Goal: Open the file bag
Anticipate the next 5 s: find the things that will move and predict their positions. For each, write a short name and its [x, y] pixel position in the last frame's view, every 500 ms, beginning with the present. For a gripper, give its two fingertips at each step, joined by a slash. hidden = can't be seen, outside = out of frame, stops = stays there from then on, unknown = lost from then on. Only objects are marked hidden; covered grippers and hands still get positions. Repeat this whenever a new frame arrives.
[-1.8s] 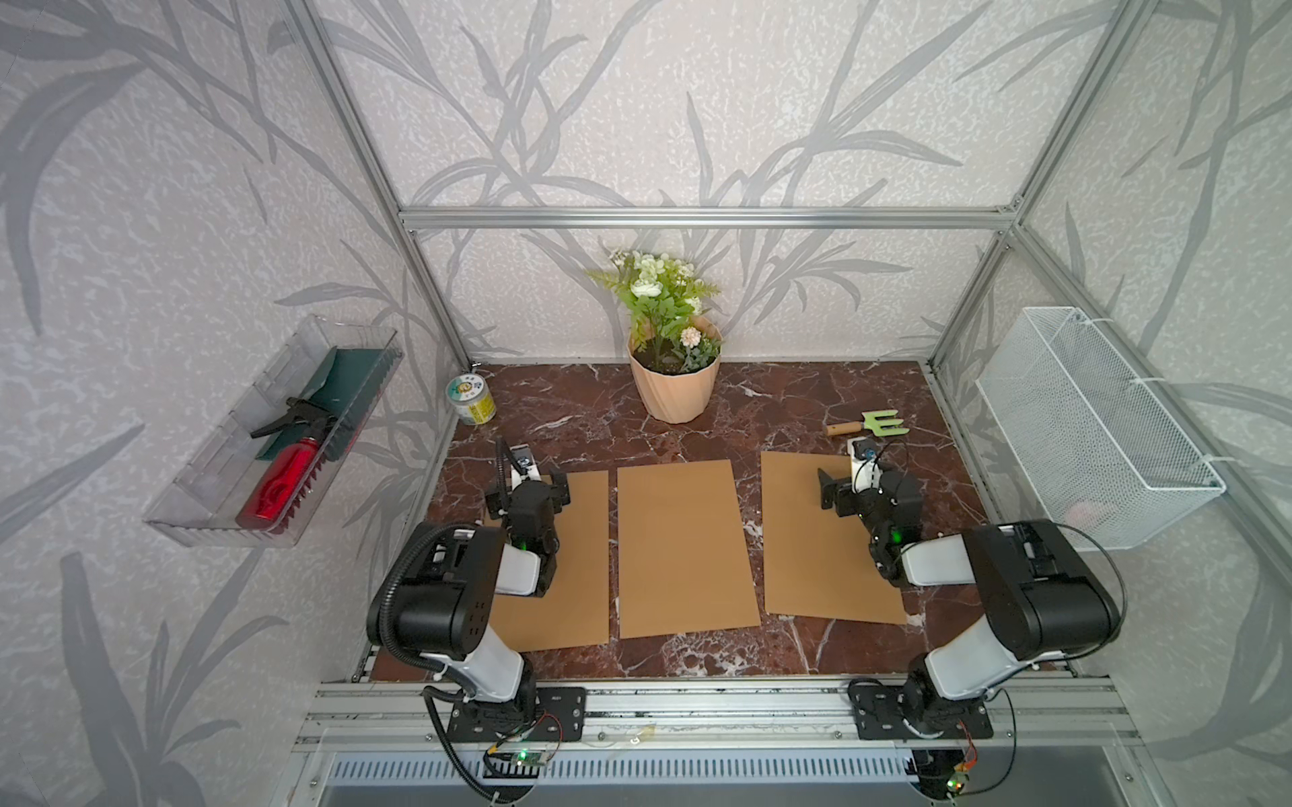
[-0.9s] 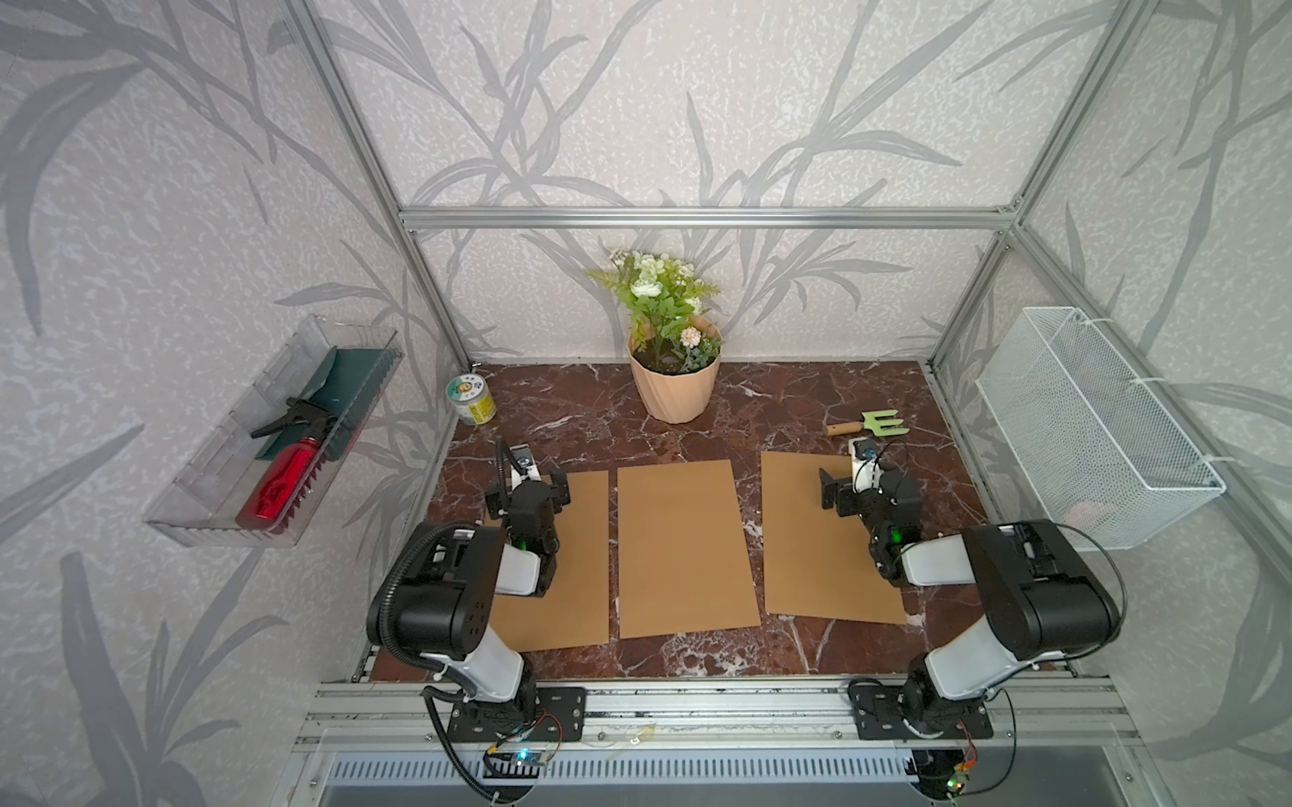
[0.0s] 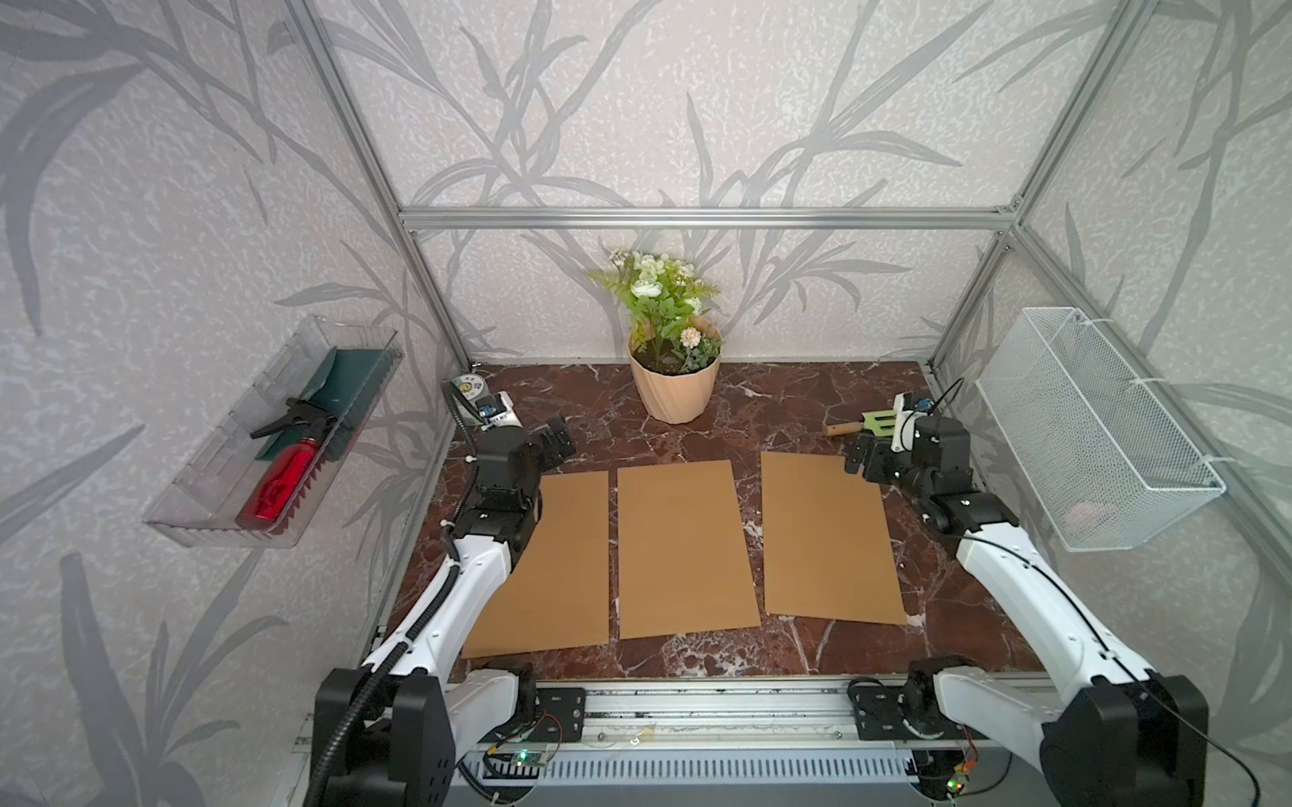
robot's left gripper: [510, 435]/[559, 415] [562, 455]/[608, 439] [582, 490]/[627, 481] [605, 495]/[622, 492] [620, 494]/[629, 492] [622, 486]/[628, 485] stops
robot's right gripper: [847, 438]/[898, 446] [781, 516]/[828, 522] [759, 596]/[809, 604] [746, 617]/[786, 633] [735, 615]/[770, 636] [725, 612]/[758, 635] [726, 609]/[756, 634] [720, 597]/[745, 624] [722, 592]/[744, 619] [730, 581]/[751, 608] [727, 573]/[743, 594]

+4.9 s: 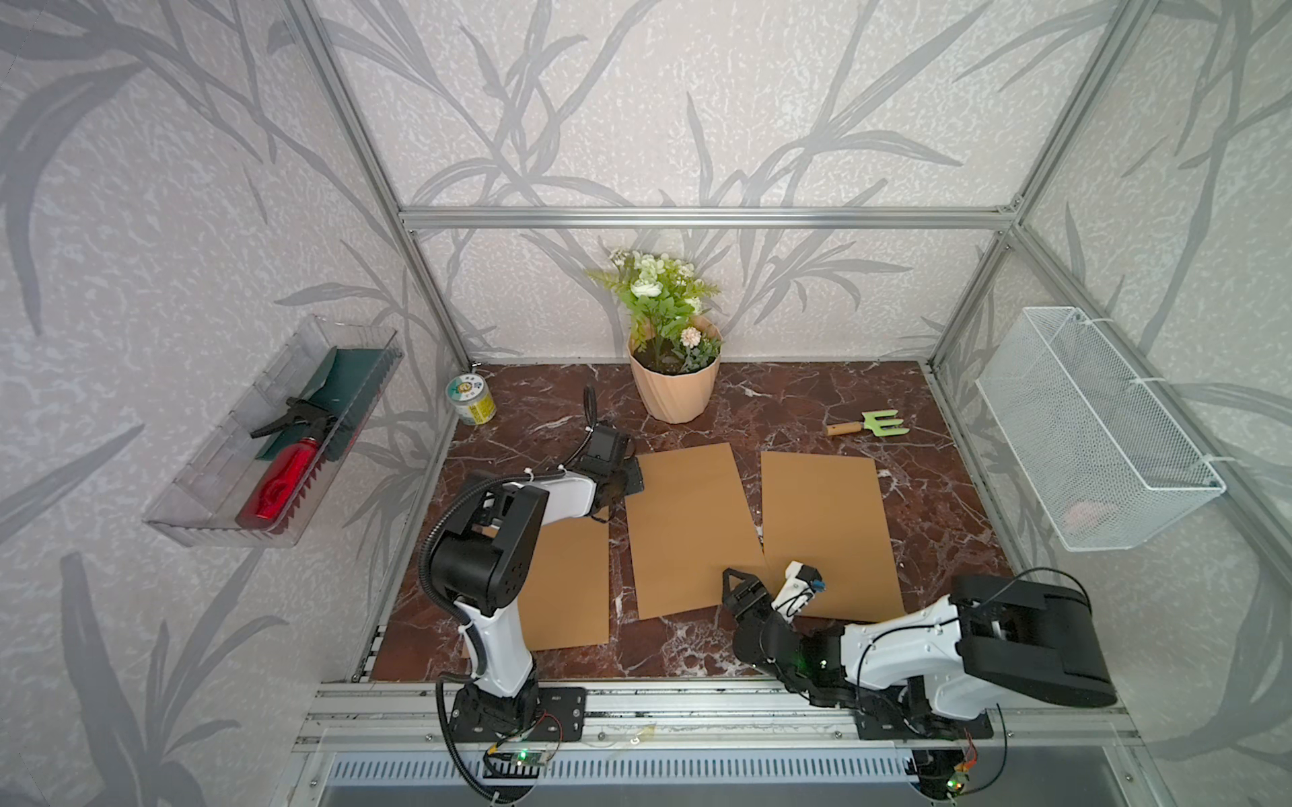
brown kraft file bag: [694, 529] [698, 525] [701, 523] [700, 519] [697, 504] [701, 496] [711, 497] [715, 497] [714, 493] [710, 483] [694, 467]
robot's left gripper: [628, 480]/[629, 480] [630, 479]/[630, 479] [630, 479]/[631, 478] [631, 479]/[634, 478] [617, 492]/[641, 482] [614, 451]/[652, 434] [643, 426]/[688, 410] [662, 433]/[703, 419] [682, 425]/[683, 424] [677, 416]/[678, 416] [666, 398]/[668, 398]
robot's right gripper: [727, 571]/[745, 597] [725, 575]/[740, 589] [726, 570]/[737, 578] [724, 569]/[728, 571] [724, 545]/[725, 545] [741, 541]/[742, 540] [751, 543]/[752, 542] [749, 545]/[750, 544] [744, 545]/[745, 544] [737, 560]/[760, 537] [752, 571]/[780, 544]

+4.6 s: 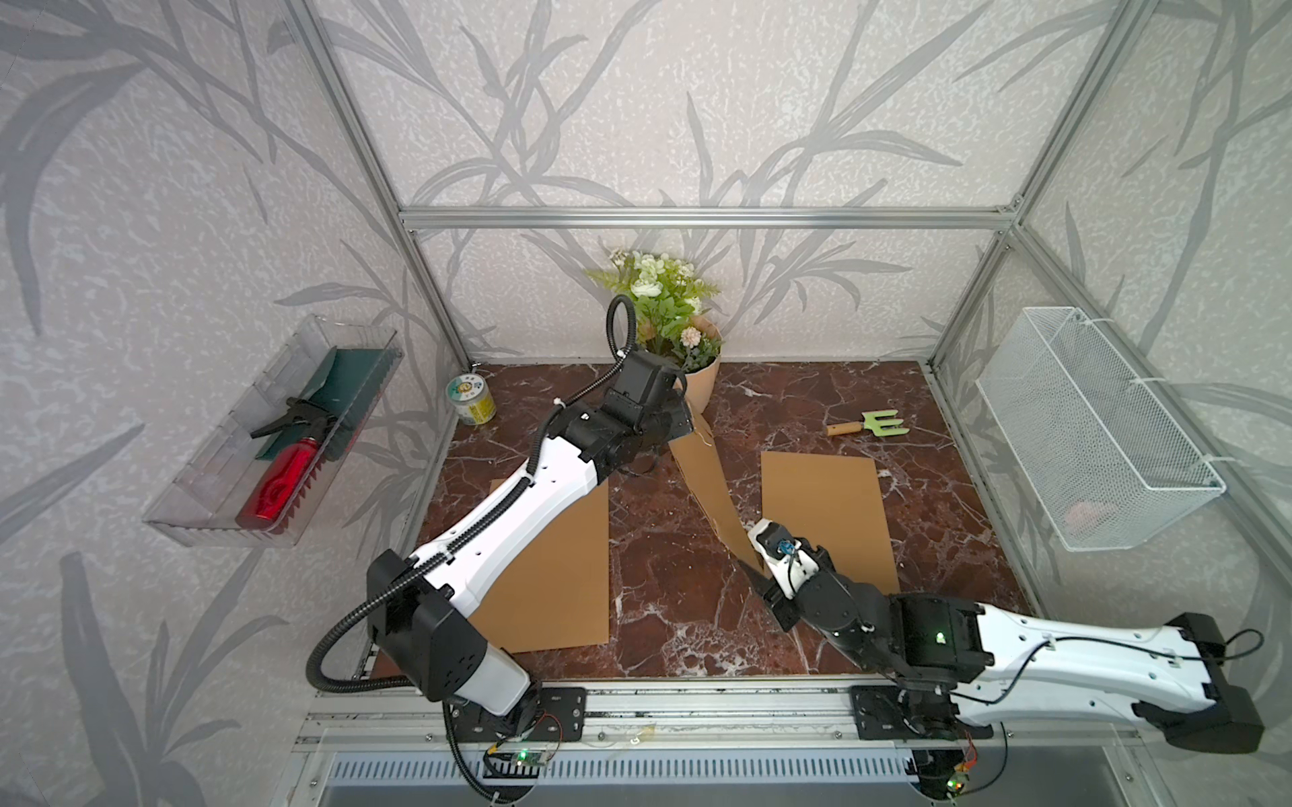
brown kraft file bag: [709, 480] [691, 464] [680, 470] [694, 475] [709, 476] [725, 470] [727, 466] [727, 462] [732, 466] [737, 469] [741, 472]
robot's left gripper: [675, 414]/[676, 414] [666, 393]/[668, 392] [674, 413]/[675, 413] [684, 437]/[685, 437] [695, 433]/[696, 433] [703, 431]/[703, 432] [699, 426]/[700, 426] [688, 421]/[688, 421] [687, 420]/[688, 421] [690, 401]/[697, 407] [701, 420]/[706, 424]
robot's right gripper: [741, 561]/[765, 537] [755, 570]/[784, 542] [767, 517]/[797, 503] [766, 471]/[787, 469] [780, 450]/[797, 451] [779, 440]/[793, 440] [778, 420]/[784, 418] stops

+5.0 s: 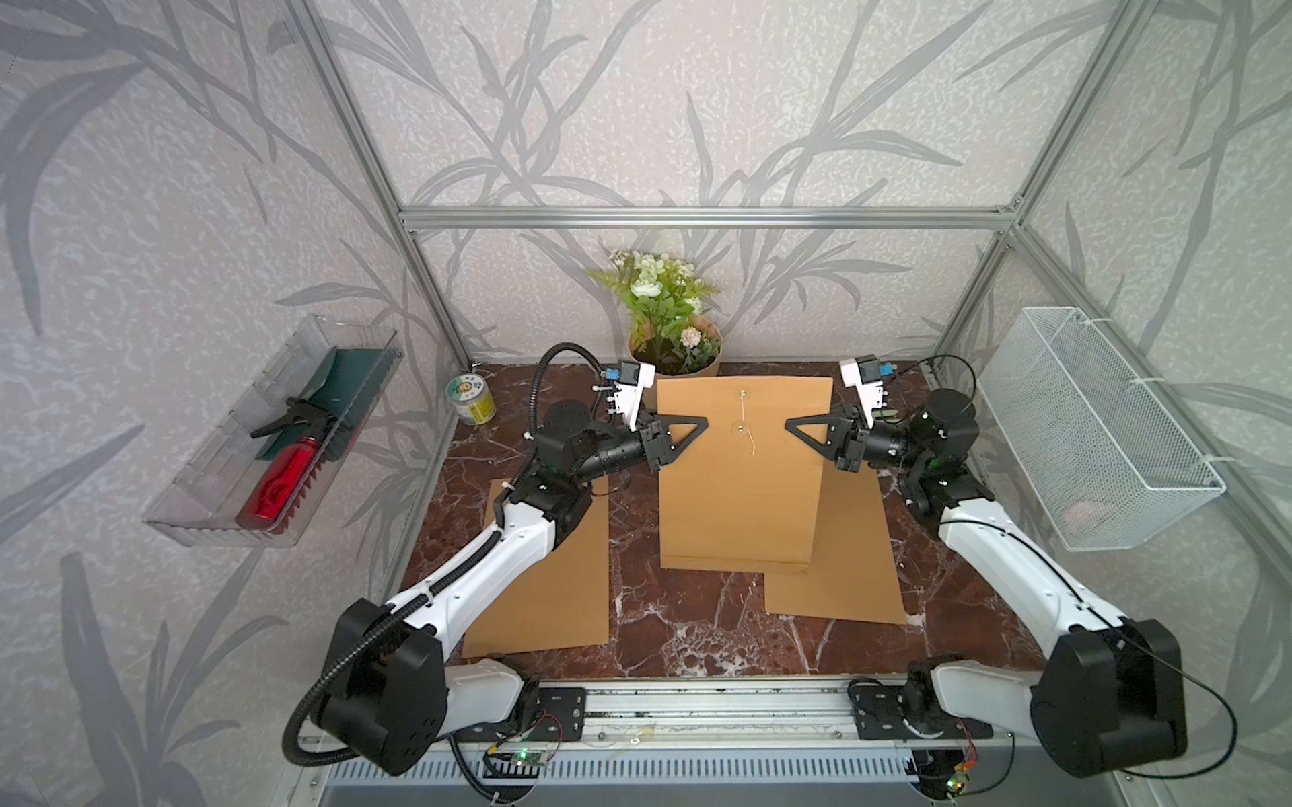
robot's right gripper: [786, 422]/[786, 422] [786, 422]/[786, 418] [803, 426]/[814, 420] [763, 440]/[777, 433] [753, 432]/[767, 426] [749, 434]/[762, 429] [747, 435]/[757, 431] [744, 432]/[752, 429] [746, 430]/[747, 429] [749, 427]/[749, 427] [750, 408]/[751, 408]

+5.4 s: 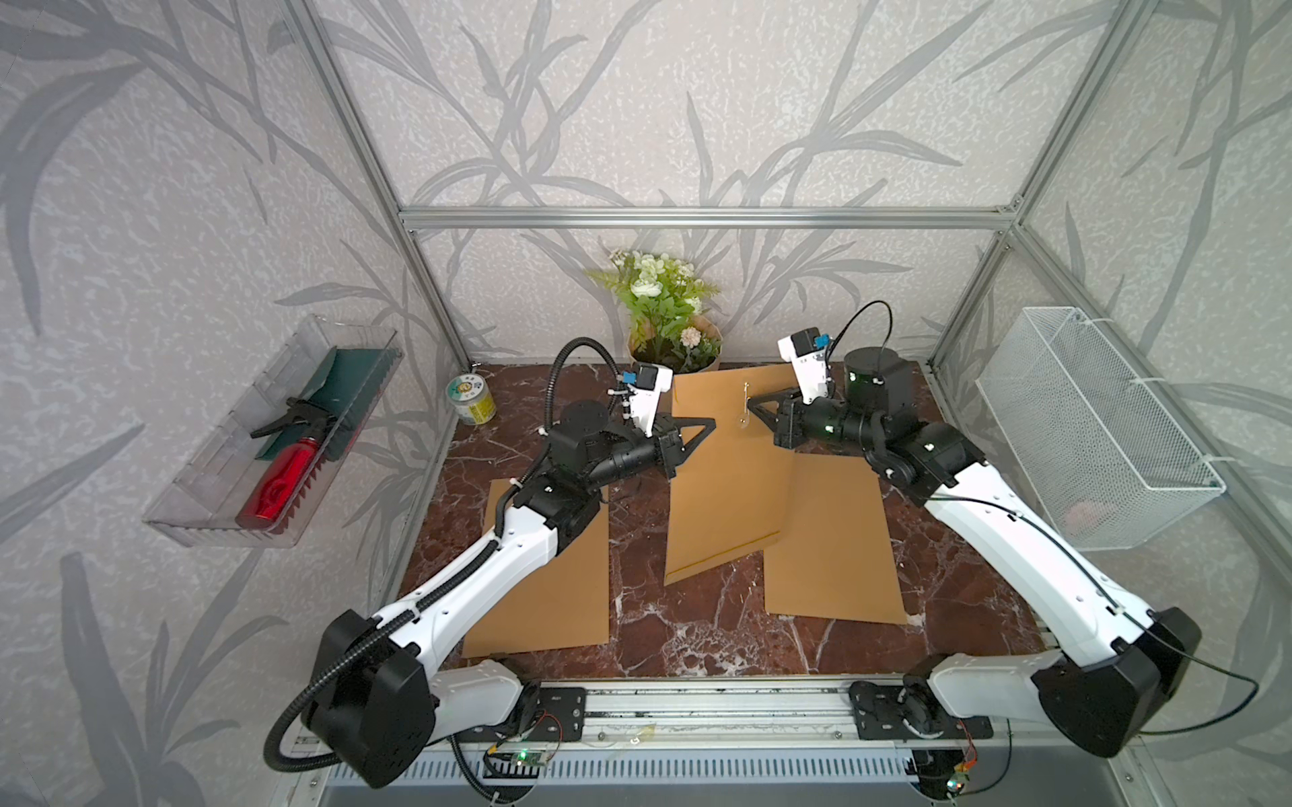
brown kraft file bag: [731, 468] [732, 467] [731, 458] [728, 442] [727, 436] [726, 435] [725, 437] [726, 446] [730, 453] [733, 461] [735, 467]
robot's left gripper: [713, 424]/[714, 424] [714, 425]/[714, 425] [710, 414]/[710, 414] [705, 402]/[705, 402] [703, 399]/[704, 399] [698, 396]/[699, 397] [700, 400]/[700, 400] [703, 408]/[703, 408] [706, 412]/[706, 413] [710, 419]/[711, 420] [713, 423]/[714, 423]
robot's right gripper: [748, 404]/[748, 403] [732, 398]/[732, 397] [715, 414]/[716, 414] [726, 440]/[727, 439] [729, 442]/[730, 441] [741, 441]/[742, 441] [762, 427]/[763, 427] [767, 412]/[768, 412] [768, 398]/[769, 398] [762, 387]/[763, 387] [755, 388]/[756, 388]

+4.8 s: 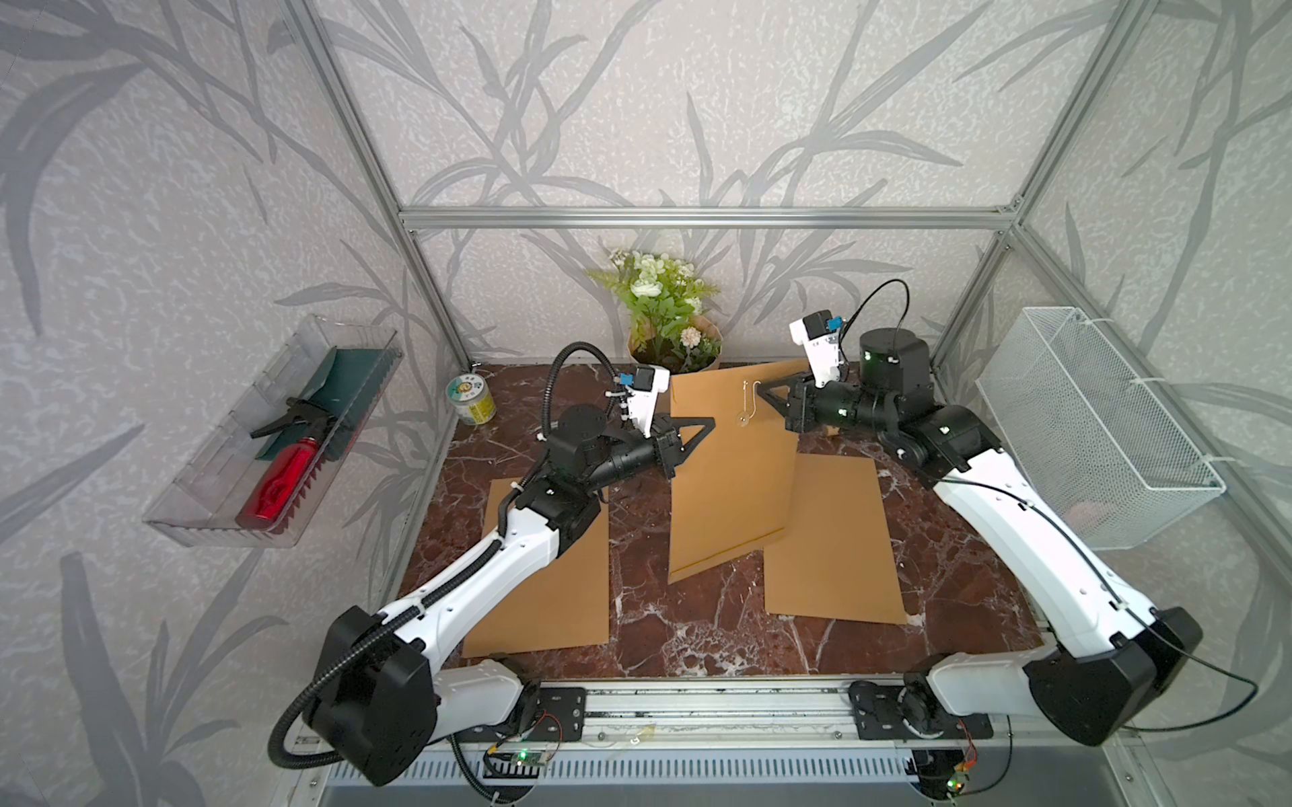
robot's right gripper: [758, 389]/[759, 388] [745, 384]/[746, 384] [725, 384]/[725, 384] [709, 390]/[710, 390] [698, 405]/[699, 405] [718, 420]/[722, 418] [710, 406]/[726, 402] [702, 400]/[719, 400] [698, 400]/[713, 401] [714, 403]/[729, 403] [729, 408]/[744, 403]

